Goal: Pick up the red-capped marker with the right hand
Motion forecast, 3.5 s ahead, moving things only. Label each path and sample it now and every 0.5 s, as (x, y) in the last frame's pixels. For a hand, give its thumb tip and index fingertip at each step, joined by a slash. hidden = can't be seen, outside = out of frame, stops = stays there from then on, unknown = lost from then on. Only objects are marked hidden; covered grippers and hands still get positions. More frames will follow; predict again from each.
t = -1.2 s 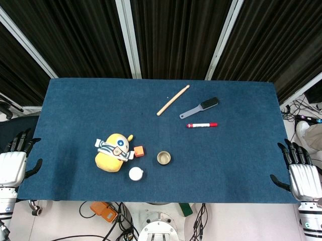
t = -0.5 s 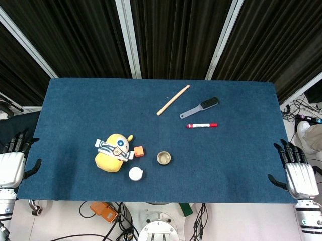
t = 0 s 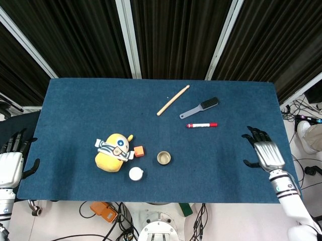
red-capped marker: (202, 125) (202, 125) (202, 125) (202, 125) (201, 125) (199, 123) (197, 113) (195, 100)
right robot hand: (243, 161)/(242, 136) (219, 139)/(217, 121) (206, 131)/(204, 116) (200, 128)/(200, 120) (198, 127)/(198, 121) (196, 125)/(196, 120) (194, 116)/(195, 109) (192, 104)/(193, 97)

